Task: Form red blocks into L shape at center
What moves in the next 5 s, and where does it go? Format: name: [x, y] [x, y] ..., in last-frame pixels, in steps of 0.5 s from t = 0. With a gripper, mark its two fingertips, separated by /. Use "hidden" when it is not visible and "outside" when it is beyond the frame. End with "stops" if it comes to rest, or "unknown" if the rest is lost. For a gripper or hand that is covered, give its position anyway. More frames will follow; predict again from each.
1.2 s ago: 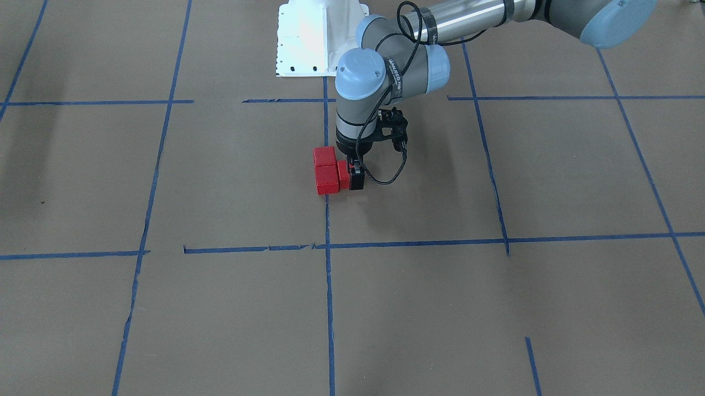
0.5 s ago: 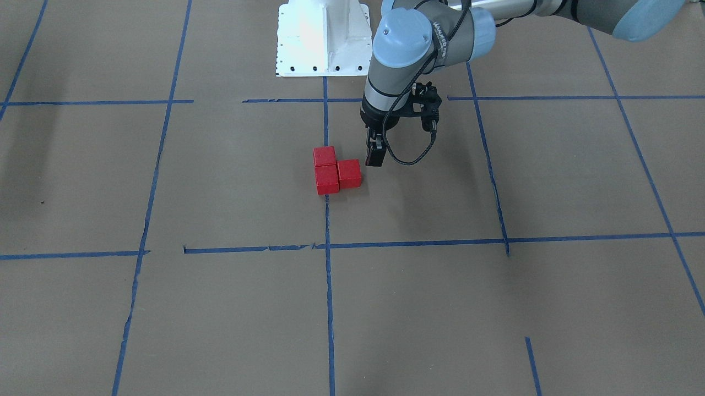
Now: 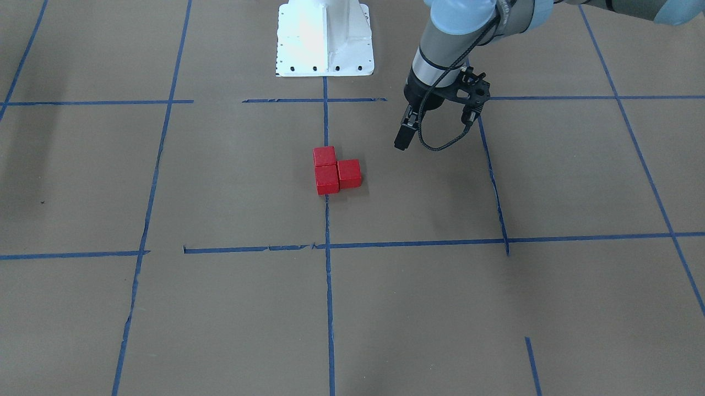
robot's left gripper: [415, 118]/[402, 148] [493, 116]/[467, 137] [599, 114]/[563, 122] outside/[668, 109] outside outside stops

